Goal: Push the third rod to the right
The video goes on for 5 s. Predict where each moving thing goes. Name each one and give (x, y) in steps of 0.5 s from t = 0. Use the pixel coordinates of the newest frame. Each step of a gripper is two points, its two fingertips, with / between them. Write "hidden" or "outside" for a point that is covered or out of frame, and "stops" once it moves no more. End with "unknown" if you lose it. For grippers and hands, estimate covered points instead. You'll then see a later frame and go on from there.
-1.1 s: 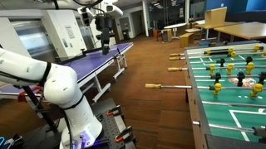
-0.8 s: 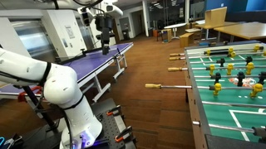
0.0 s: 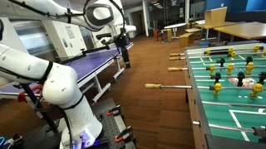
gripper: (129, 67)/(128, 64) (139, 79)/(138, 73) (140, 78)/(139, 73) (144, 81)/(145, 74) (148, 87)/(149, 80) (154, 89)/(156, 81) (155, 87)/(157, 79) (155, 87)/(156, 80) (156, 88)/(157, 83) (156, 89)/(157, 86) (161, 89)/(161, 86)

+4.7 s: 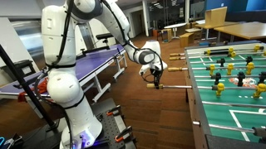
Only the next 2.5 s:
foosball rod with wooden handle and yellow players: (211, 87) (217, 88) (223, 88) (228, 88) stops
gripper: (158, 89)/(158, 86) (164, 89)/(165, 86) (172, 89)/(172, 86) (180, 89)/(180, 86) (180, 89)/(180, 86) (186, 80)/(185, 74)

